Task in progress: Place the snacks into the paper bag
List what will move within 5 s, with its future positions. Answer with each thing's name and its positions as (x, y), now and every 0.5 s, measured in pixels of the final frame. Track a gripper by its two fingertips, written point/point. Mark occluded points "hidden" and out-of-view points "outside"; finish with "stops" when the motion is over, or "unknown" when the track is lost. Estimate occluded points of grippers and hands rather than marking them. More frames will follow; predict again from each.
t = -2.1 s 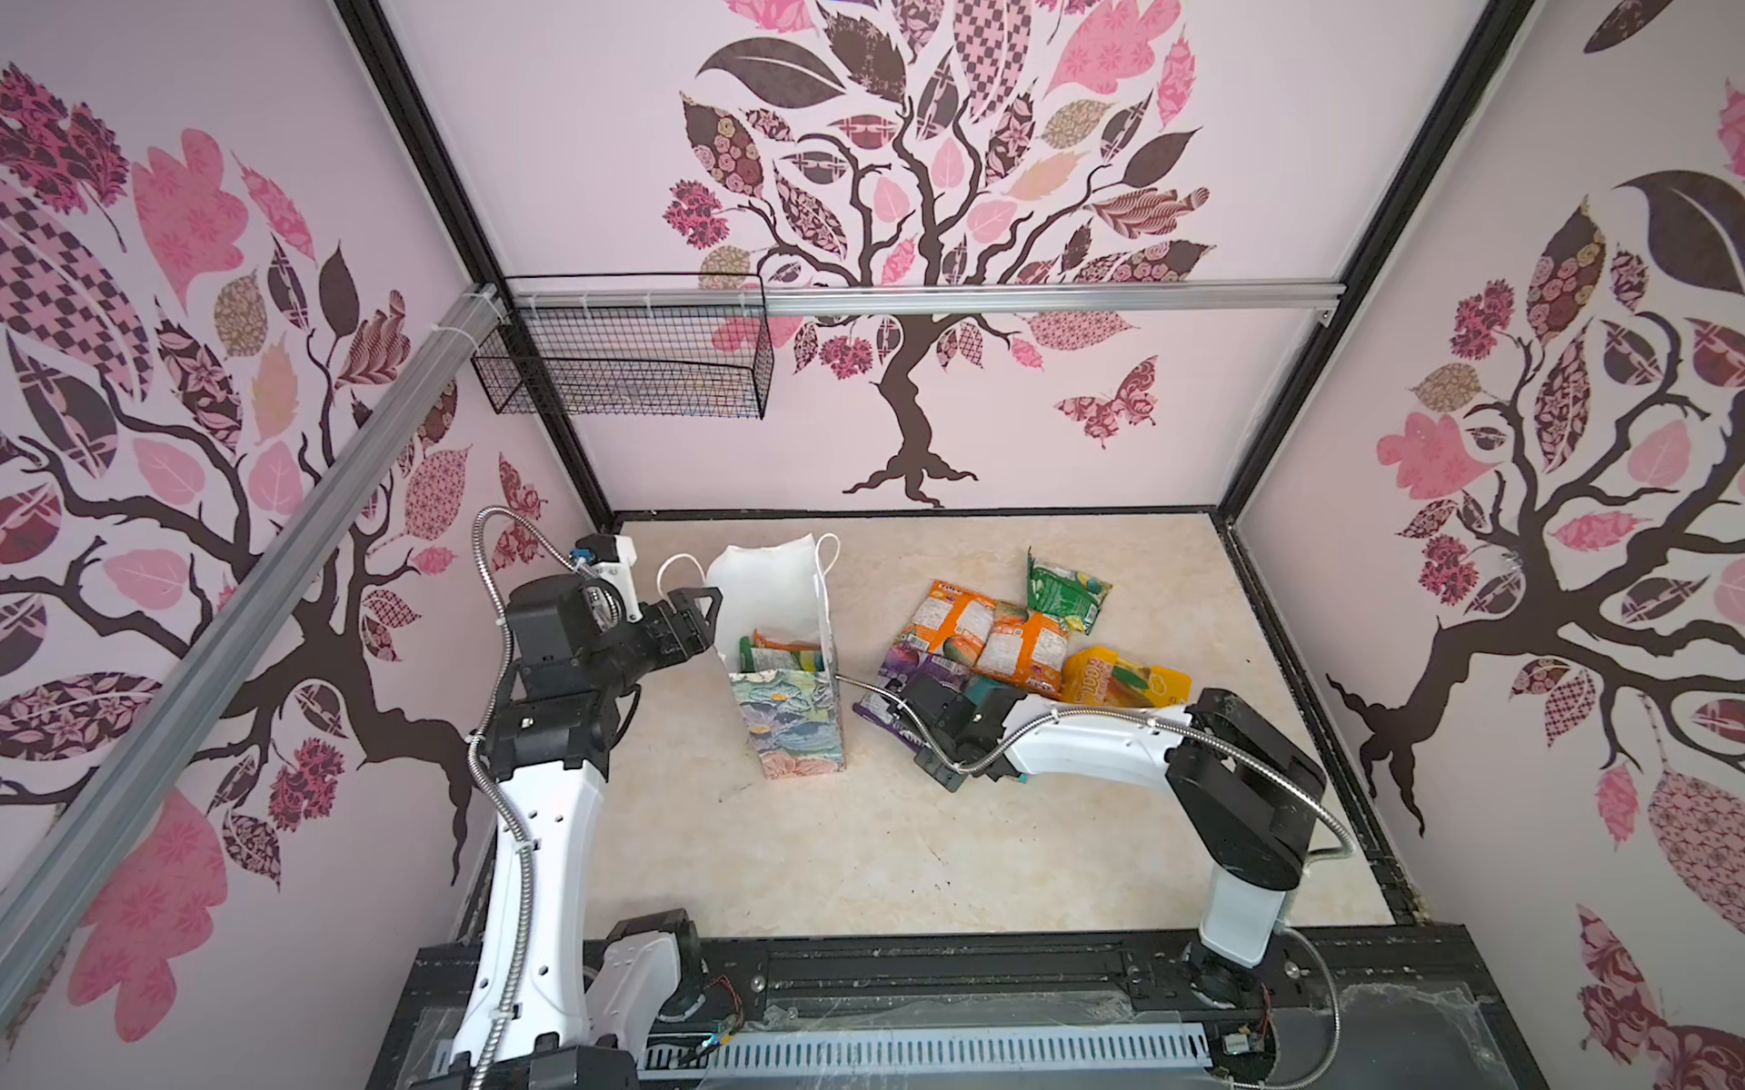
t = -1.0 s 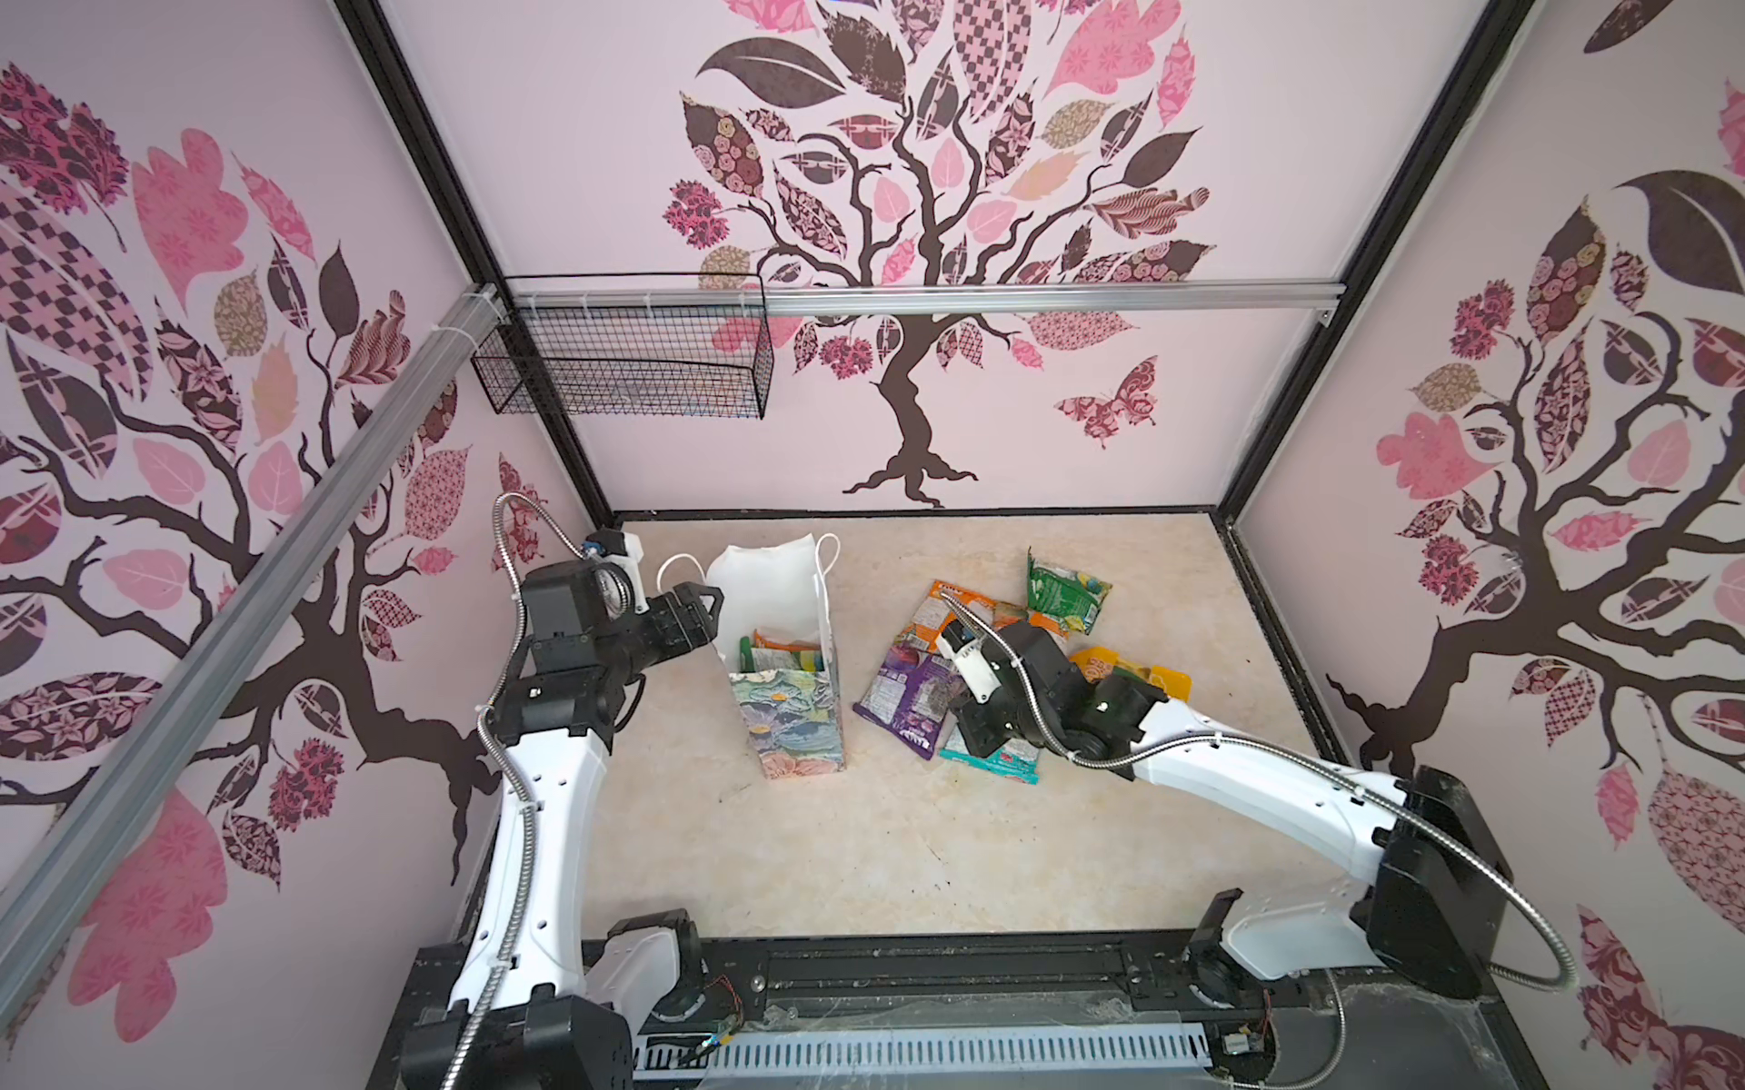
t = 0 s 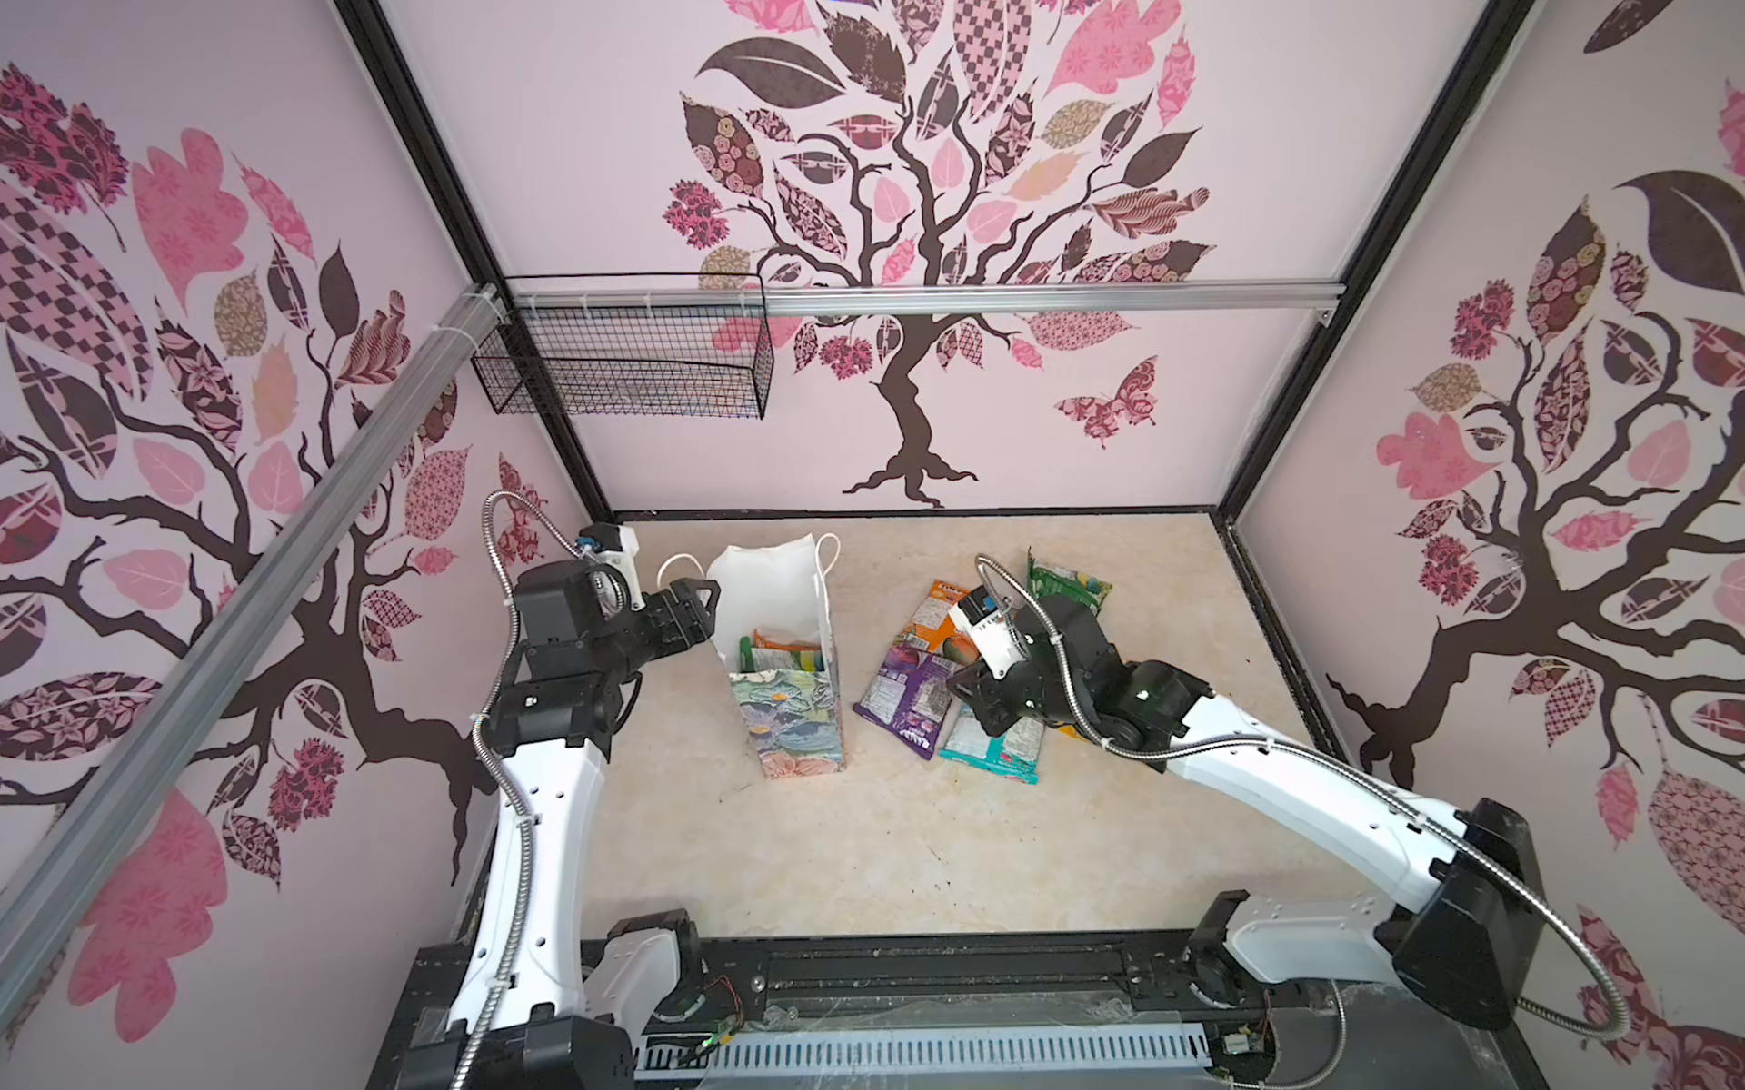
teal Fox's candy packet: (995, 736) (994, 733) (992, 729) (992, 725) (992, 722) (992, 722) (1001, 714) (977, 701) (951, 669) (954, 617) (938, 564)
right gripper: (987, 730)/(949, 681) (976, 770)/(938, 728) (966, 801)/(929, 767) (957, 801)/(924, 771) (952, 798)/(922, 771) (954, 793)/(933, 771) (979, 736)/(968, 714) (975, 674)/(970, 663) (960, 639)/(955, 628) (955, 584)/(949, 573) (941, 529)/(935, 518)

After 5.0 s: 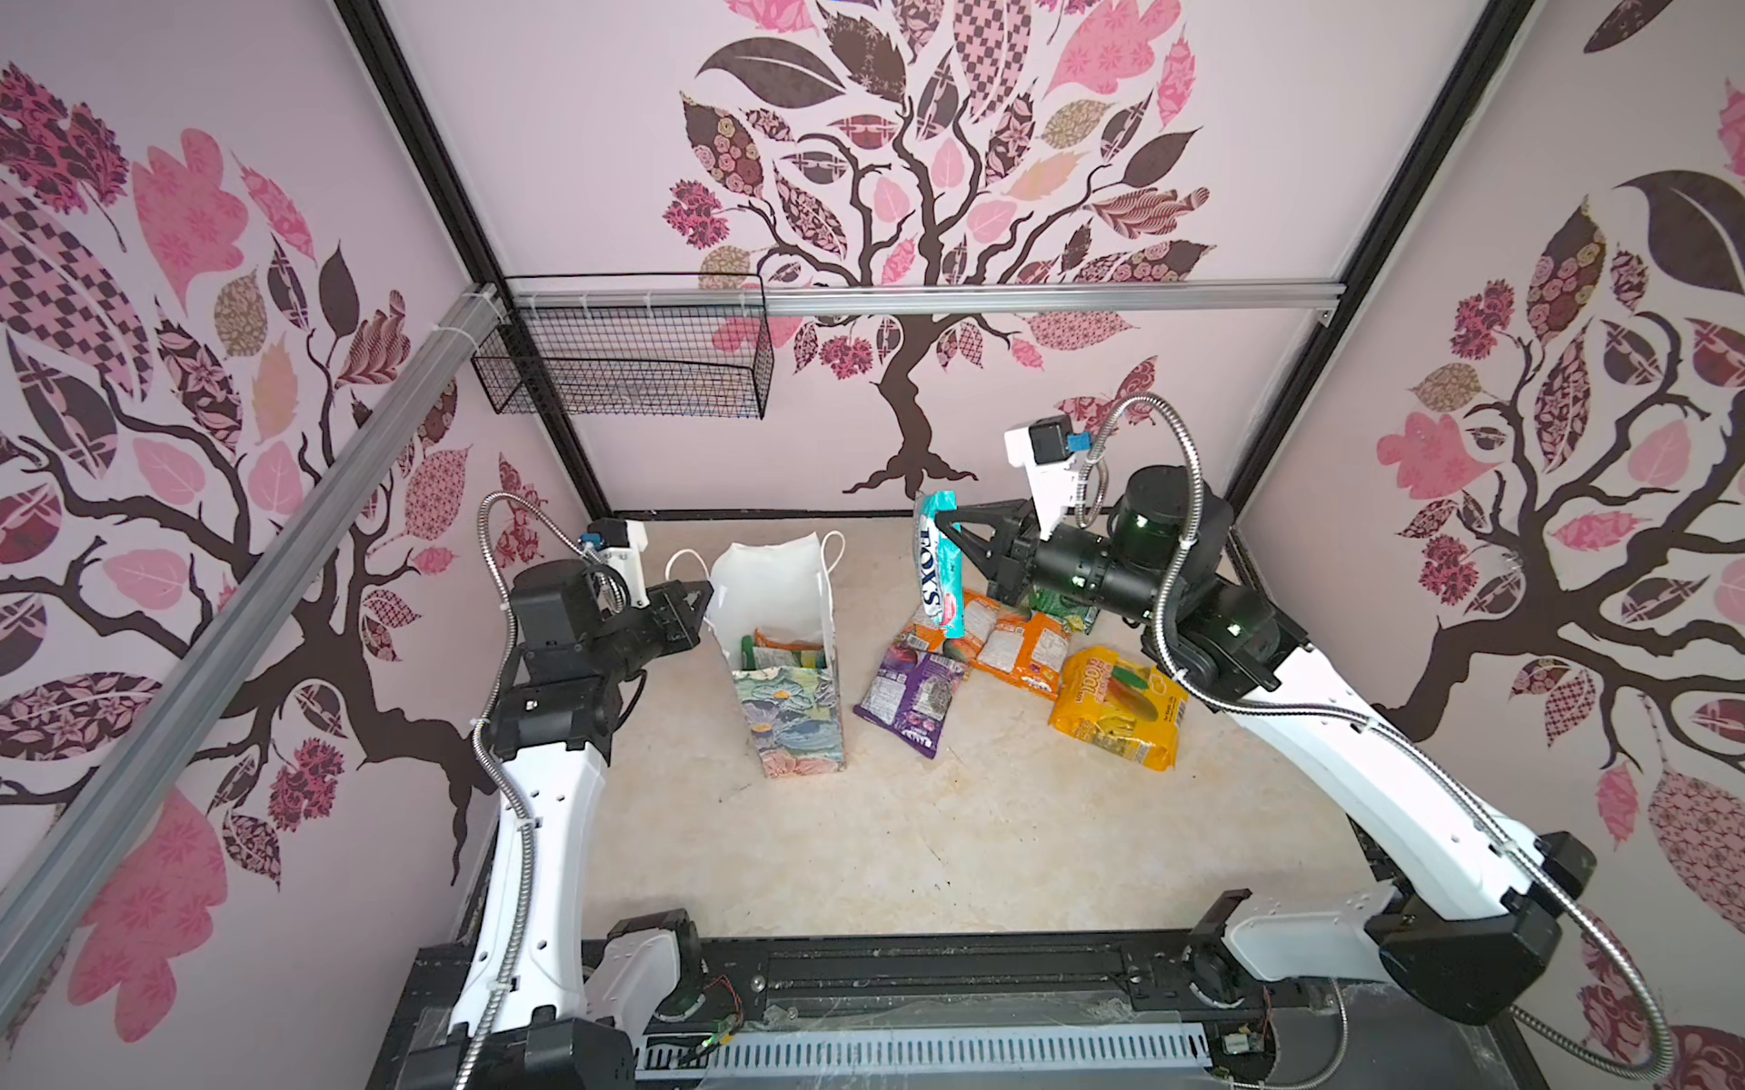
teal Fox's candy packet: (938, 564) (877, 536) (815, 548) (803, 560) (784, 579) (774, 594) (772, 608) (774, 616) (796, 676) stops
right gripper: (941, 529)/(935, 518) (882, 493)/(879, 482) (826, 501)/(823, 490) (797, 516)/(794, 505) (773, 536)/(770, 525) (761, 554)/(758, 543) (761, 570)/(758, 559) (763, 578)/(761, 567) (763, 580)/(761, 567) (780, 582)/(775, 566) (900, 638)/(878, 599)

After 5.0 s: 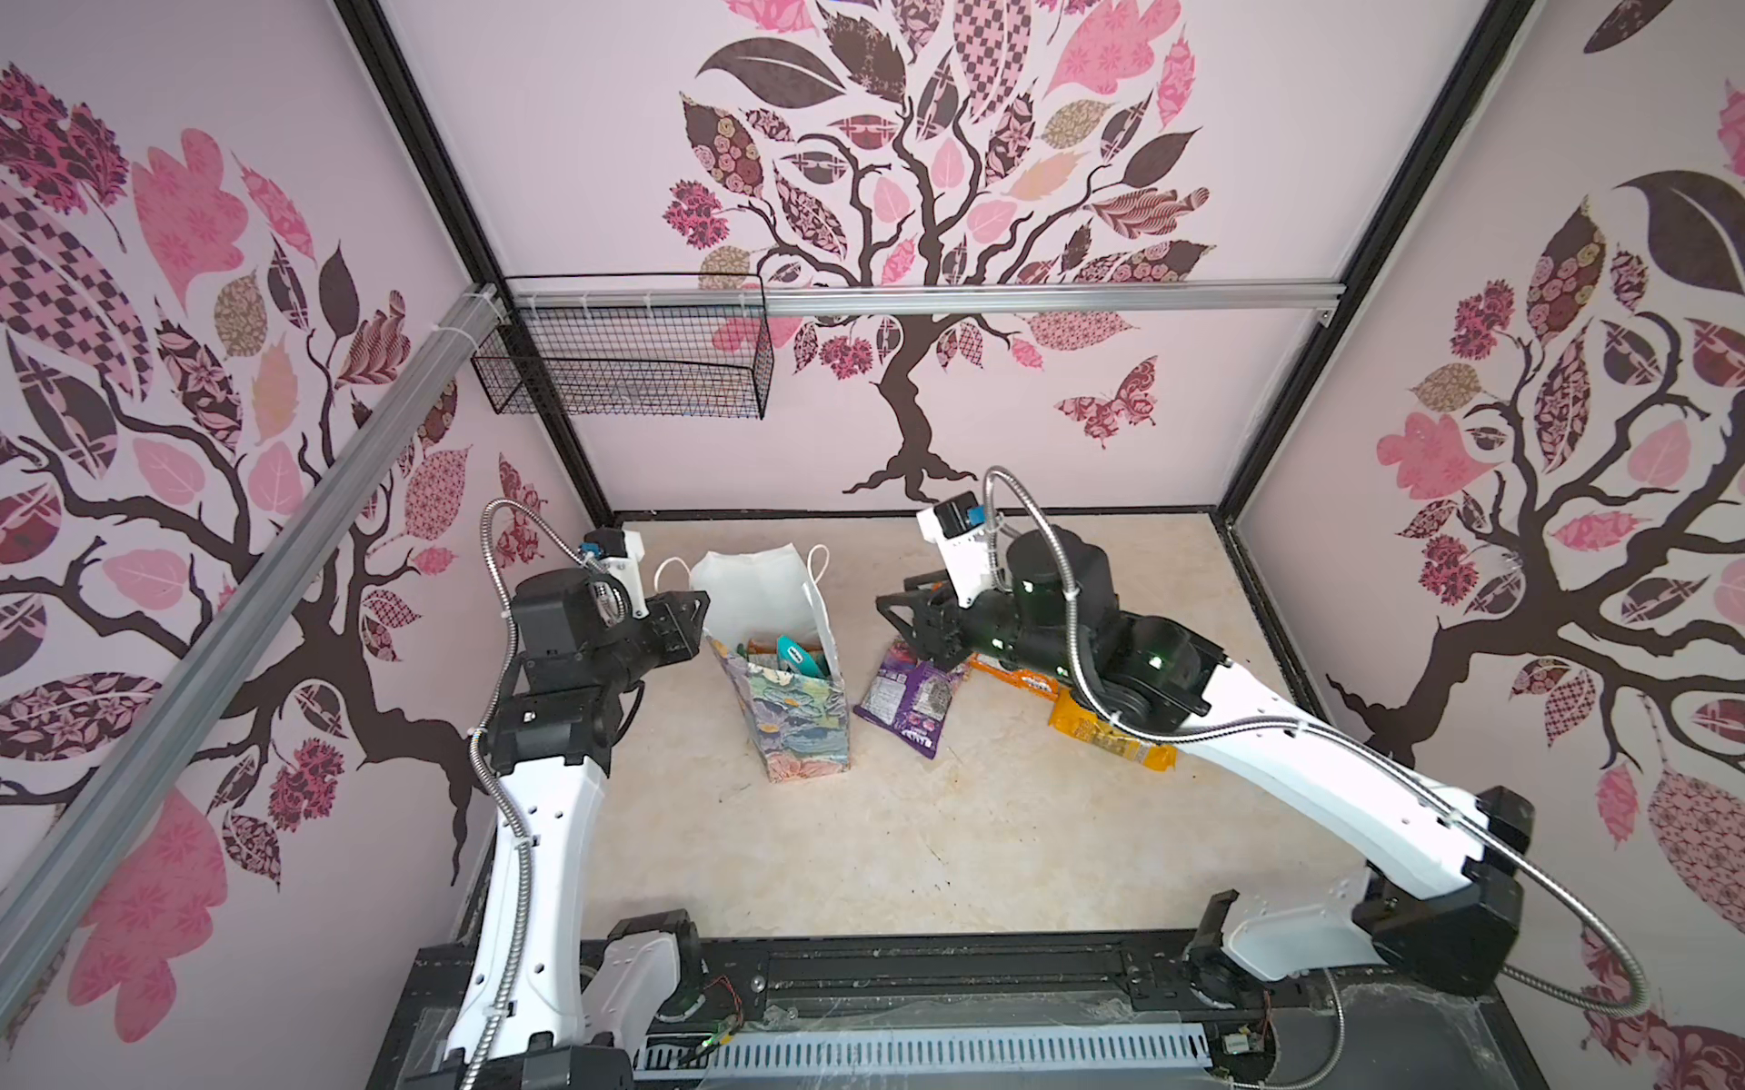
purple Fox's candy packet: (908, 695) (908, 695) (908, 695) (908, 695) (908, 695) (908, 695) (908, 695) (908, 695) (915, 697) (929, 719) (944, 749)
left gripper: (709, 594)/(706, 608) (712, 594)/(706, 635) (712, 608)/(706, 651) stops
right gripper: (900, 638)/(878, 599) (976, 768)/(949, 725) (973, 790)/(943, 747) (964, 794)/(937, 754) (946, 792)/(920, 753) (924, 789)/(900, 748) (913, 786)/(889, 747) (911, 781)/(891, 747) (929, 781)/(911, 748) (947, 804)/(927, 772) (955, 837)/(927, 804)

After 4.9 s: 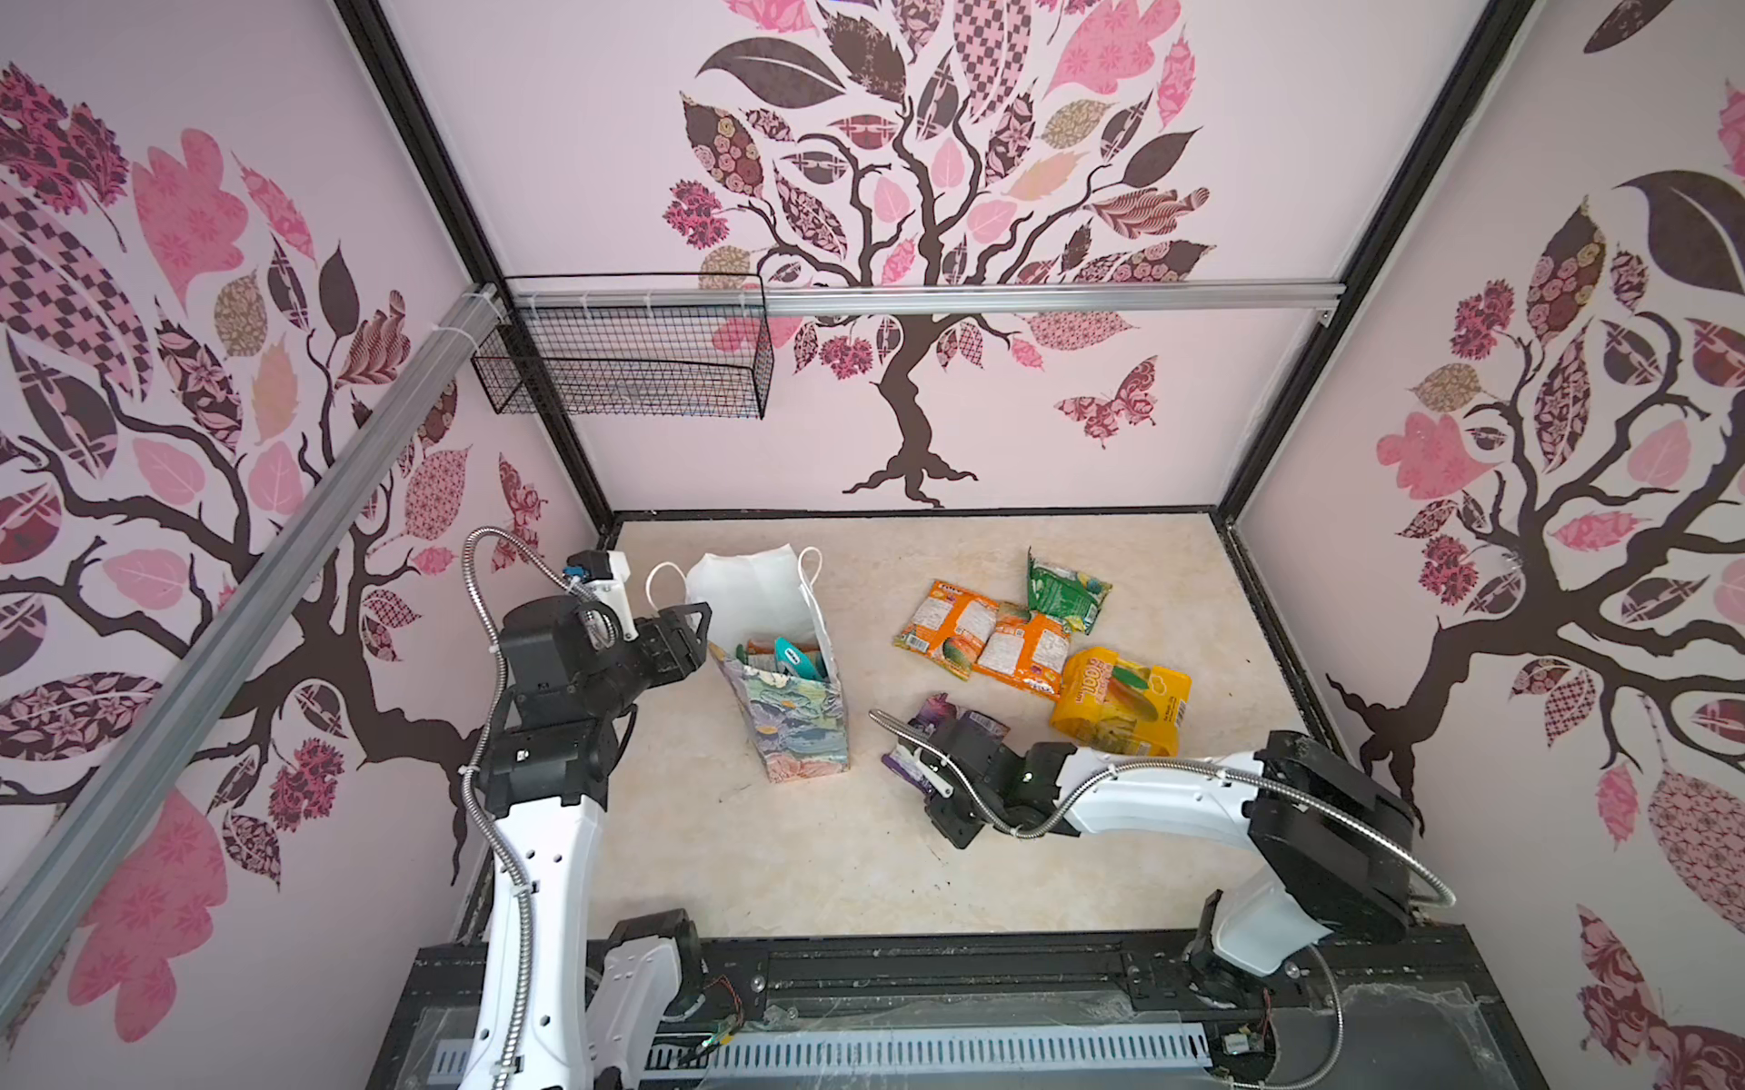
purple Fox's candy packet: (943, 749) (945, 746) (946, 744) (946, 744) (945, 740) (936, 733) (924, 706) (916, 652) (902, 606) (865, 589) (810, 589)
right gripper: (957, 837)/(930, 804) (939, 838)/(908, 807) (925, 837)/(893, 808) (920, 833)/(891, 807) (937, 808)/(916, 784) (945, 754)/(933, 733) (928, 697)/(919, 683) (914, 640)/(908, 629) (904, 591)/(899, 580) (873, 569)/(867, 558) (815, 561)/(809, 550)

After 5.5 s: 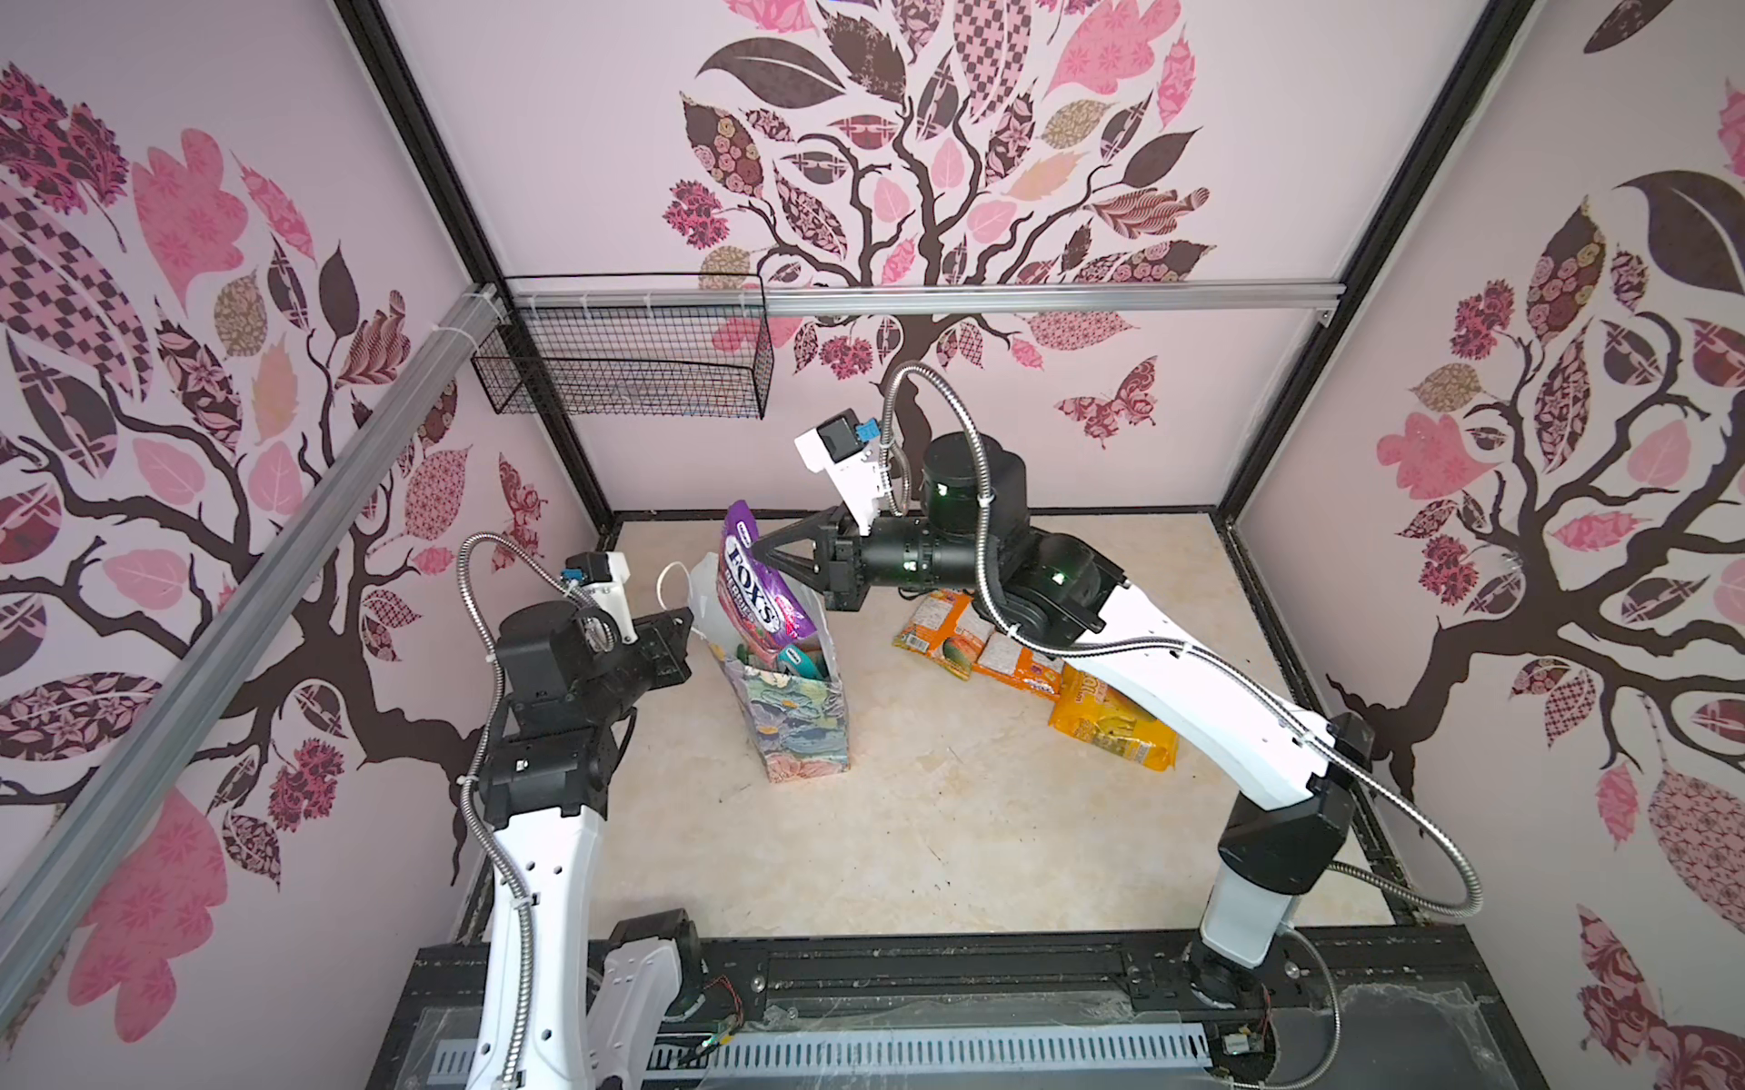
purple Fox's candy packet: (758, 589) (770, 607) (783, 626) (793, 662) (794, 674) (795, 680) (791, 689) stops
right gripper: (761, 553)/(755, 542) (769, 574)/(763, 565) (778, 595)/(770, 587) (788, 634)/(777, 626) (790, 641)/(777, 633) (804, 644)/(781, 632) (830, 635)/(801, 616) (857, 625)/(821, 600) (886, 618)/(854, 590) (918, 612)/(896, 583) (946, 602)/(933, 572)

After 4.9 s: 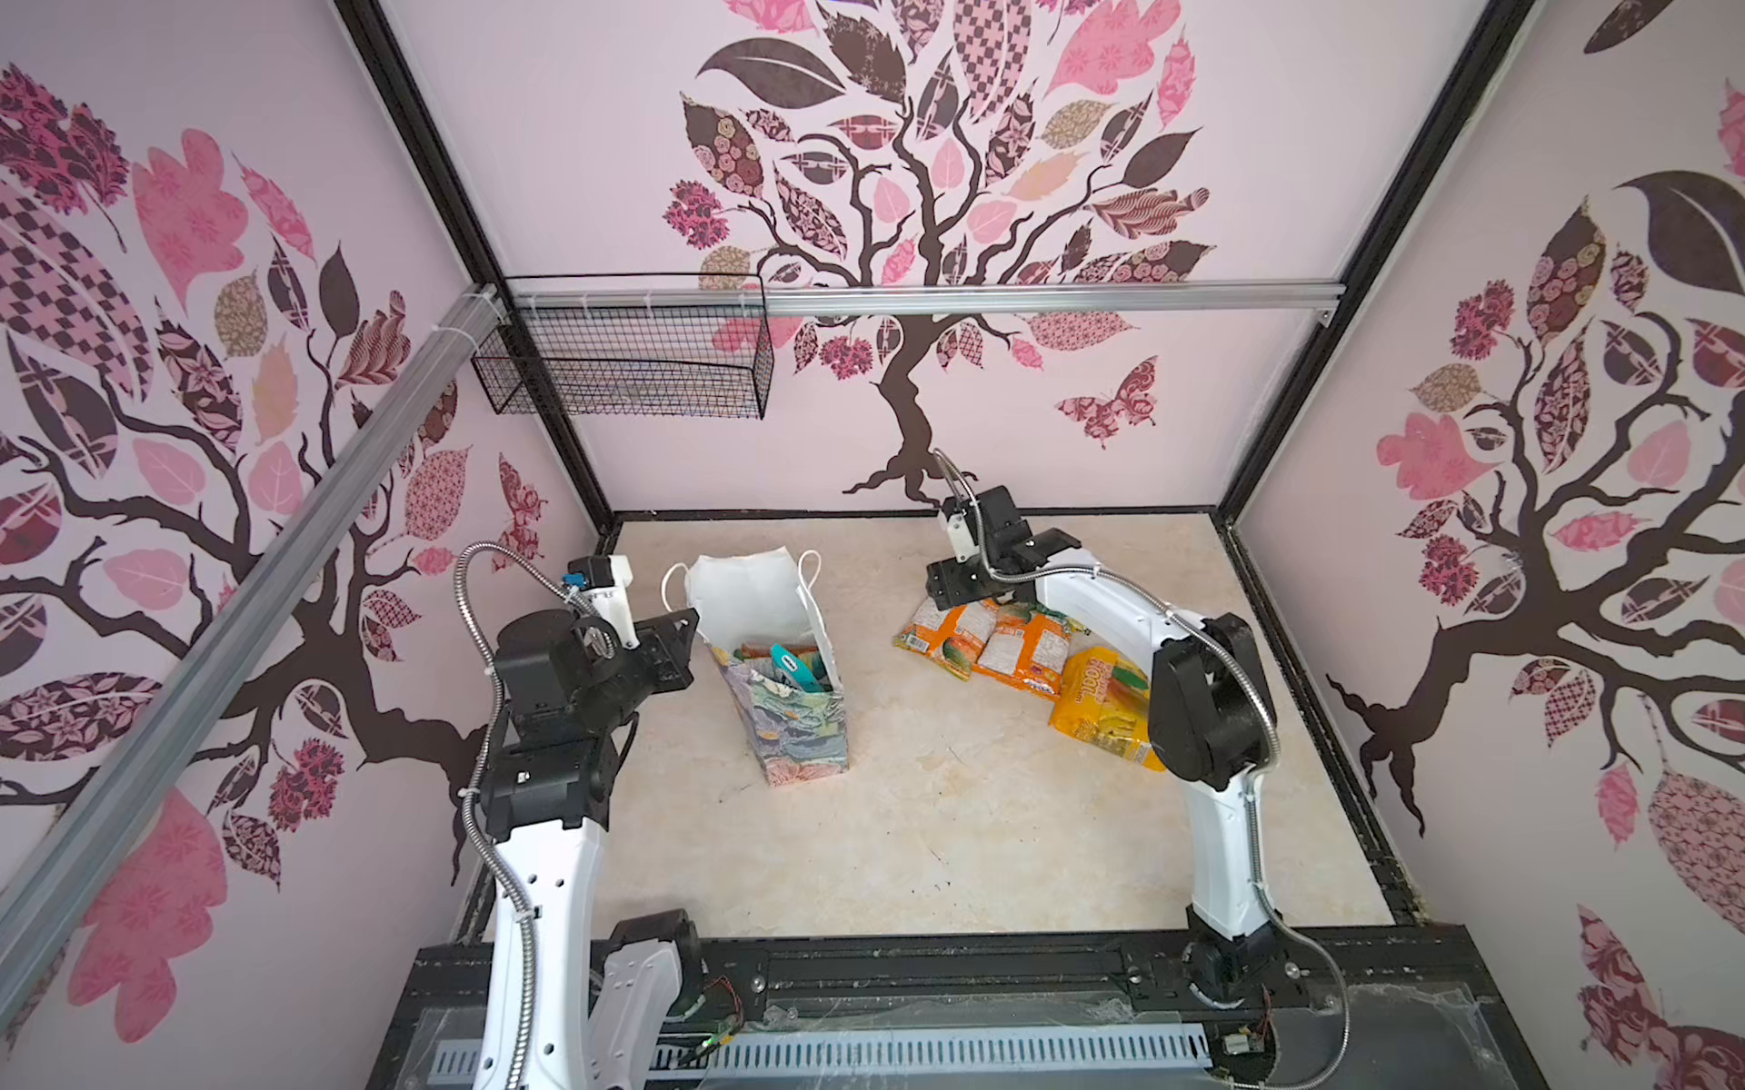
orange snack packet: (946, 627) (946, 627) (943, 632) (928, 703) (936, 738) (941, 740) (941, 736) (941, 733) (941, 732) (942, 740) (943, 747)
right gripper: (943, 608)/(930, 578) (933, 610)/(919, 583) (927, 629)/(916, 610) (912, 692)/(899, 677) (938, 766)/(918, 741) (965, 819)/(935, 789) (968, 832)/(935, 803) (963, 833)/(930, 805) (961, 828)/(928, 800) (966, 798)/(934, 769) (970, 768)/(940, 738)

